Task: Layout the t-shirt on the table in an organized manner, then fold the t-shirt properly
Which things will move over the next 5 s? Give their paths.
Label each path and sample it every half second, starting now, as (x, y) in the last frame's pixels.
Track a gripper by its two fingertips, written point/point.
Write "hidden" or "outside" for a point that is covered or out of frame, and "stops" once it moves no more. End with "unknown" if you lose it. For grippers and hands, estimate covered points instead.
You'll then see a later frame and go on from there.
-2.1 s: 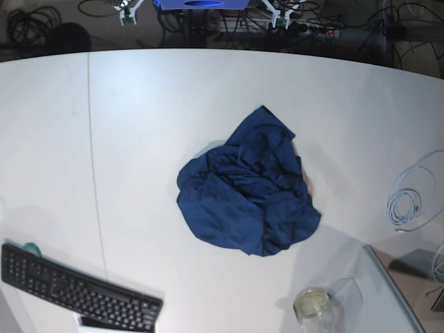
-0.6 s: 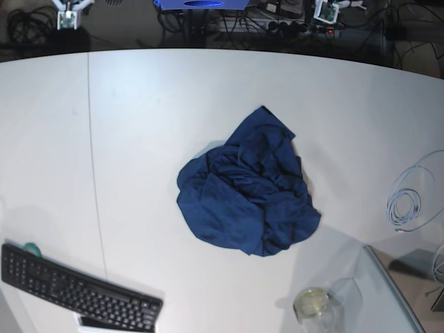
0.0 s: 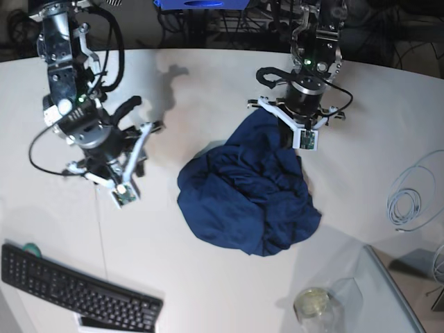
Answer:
dark blue t-shirt: (250, 189) (250, 189) (251, 189) (234, 189) (214, 189) (193, 189) (197, 167) (212, 160) (210, 160) (203, 164) (192, 170)
robot's left gripper: (287, 145)/(286, 145) (351, 138)/(351, 138) (377, 121)/(376, 121) (300, 149)/(300, 149) (250, 179)/(230, 174) (263, 150)/(260, 149) (305, 147)/(302, 147) (339, 140)/(309, 137) (388, 113)/(352, 120) (410, 86)/(381, 103) (406, 79)/(378, 96)
robot's right gripper: (138, 178)/(126, 183) (228, 186)/(200, 206) (207, 204)/(205, 205) (114, 246)/(112, 247) (58, 238)/(57, 238) (34, 213)/(32, 213) (31, 156)/(29, 156) (108, 192)/(77, 203) (198, 189)/(172, 206) (199, 200)/(198, 200) (102, 266)/(101, 267)

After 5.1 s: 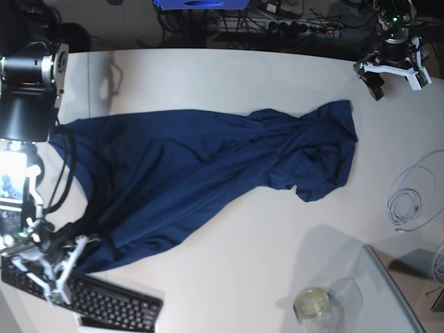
dark blue t-shirt: (190, 171) (155, 185) (154, 185) (152, 185) (151, 185) (151, 185) (146, 186) (132, 189) (139, 182) (152, 171) (164, 164)
robot's left gripper: (406, 79)/(378, 96) (404, 86)/(375, 102) (395, 95)/(364, 108) (394, 91)/(363, 104) (393, 88)/(363, 101) (395, 89)/(364, 102) (380, 101)/(347, 109) (294, 155)/(256, 150) (188, 181)/(156, 162) (237, 174)/(205, 156) (259, 149)/(226, 131)
robot's right gripper: (74, 270)/(74, 270) (24, 239)/(20, 239) (172, 181)/(150, 210) (245, 167)/(229, 195) (241, 170)/(234, 180) (236, 171)/(230, 179) (213, 220)/(212, 221) (77, 280)/(76, 281) (3, 290)/(2, 290) outside (43, 134)/(42, 134)

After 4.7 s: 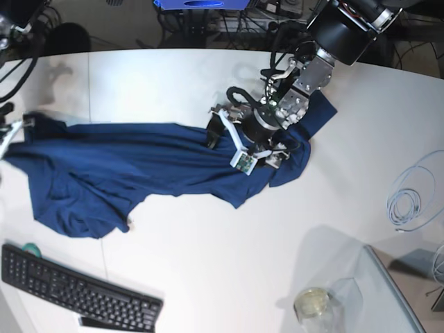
dark blue t-shirt: (157, 167) (169, 162) (180, 161) (183, 166) (185, 169) (187, 169) (206, 168) (239, 182) (219, 211) (226, 214) (232, 212)
robot's left gripper: (247, 159)/(215, 141) (283, 149)/(260, 141) (289, 178)/(286, 178) (290, 168)/(279, 166) (324, 173)/(282, 170) (299, 182)/(262, 185) (305, 201)/(303, 201) (358, 299)/(356, 299) (322, 302)/(321, 303) (331, 291)/(294, 305) (212, 243)/(165, 232)
robot's right gripper: (3, 162)/(2, 162) (45, 135)/(45, 135) (53, 214)/(52, 215) (58, 243)/(57, 243) (62, 222)/(61, 223) (61, 224)/(61, 224) (87, 196)/(86, 197) (76, 272)/(75, 272) (94, 328)/(93, 328) (92, 296)/(70, 305) (44, 255)/(21, 256)

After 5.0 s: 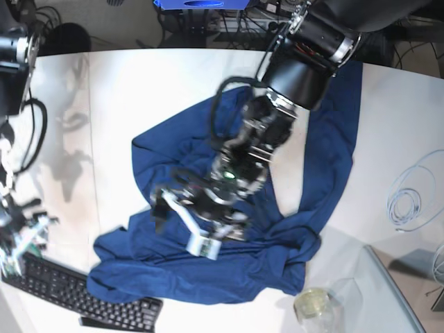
dark blue t-shirt: (232, 212) (232, 212) (247, 223) (254, 224) (259, 217) (259, 217) (265, 211) (280, 196) (291, 185) (290, 183) (259, 183)
robot's left gripper: (212, 243)/(165, 232) (157, 157)/(157, 157) (295, 154)/(295, 153) (379, 172)/(370, 173) (307, 147)/(284, 147) (345, 134)/(322, 134) (281, 170)/(262, 171) (329, 123)/(323, 122) (364, 124)/(358, 124) (364, 132)/(358, 133) (289, 163)/(283, 162)
robot's right gripper: (44, 255)/(21, 256) (38, 206)/(31, 206) (52, 212)/(48, 212) (111, 249)/(87, 248) (117, 248)/(93, 245) (119, 255)/(114, 255) (120, 239)/(115, 239) (116, 240)/(104, 239) (147, 231)/(123, 230) (146, 196)/(145, 196) (65, 153)/(64, 153)

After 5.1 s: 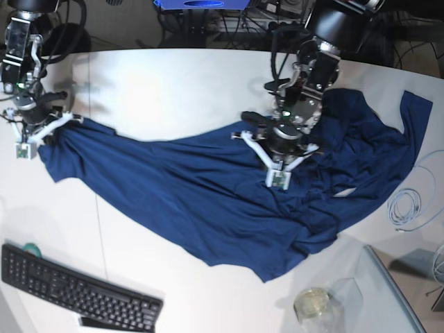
dark blue t-shirt: (251, 182) (263, 177) (277, 173) (286, 171) (286, 170) (287, 170) (294, 173) (299, 173) stops
robot's left gripper: (272, 168)/(265, 167) (298, 145)/(292, 143) (356, 142)/(350, 142) (370, 145)/(364, 146) (406, 132)/(401, 134) (420, 122)/(414, 123) (422, 109)/(416, 111) (409, 89)/(404, 91) (413, 79)/(408, 82) (421, 79)/(416, 82) (423, 79)/(418, 82)
robot's right gripper: (53, 147)/(52, 147) (67, 149)/(66, 149) (155, 131)/(142, 135) (143, 96)/(114, 106) (159, 104)/(157, 104) (129, 117)/(128, 118) (267, 178)/(266, 179) (322, 185)/(307, 213) (184, 237)/(153, 242) (218, 216)/(188, 219) (208, 208)/(204, 209)

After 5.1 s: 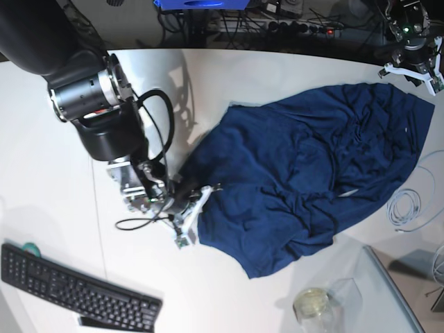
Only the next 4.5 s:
dark blue t-shirt: (302, 173) (300, 173) (300, 173) (294, 174) (250, 176) (211, 172) stops
robot's left gripper: (422, 80)/(417, 82) (393, 100)/(387, 103) (415, 91)/(410, 94) (421, 75)/(417, 78) (396, 93)/(391, 95) (334, 134)/(327, 134) (286, 169)/(260, 167) (299, 141)/(270, 137) (295, 141)/(275, 138) (290, 147)/(289, 147)
robot's right gripper: (202, 213)/(199, 214) (116, 212)/(116, 212) (199, 214)/(172, 216) (190, 213)/(189, 213) (93, 213)/(93, 213) (46, 189)/(46, 189) stops

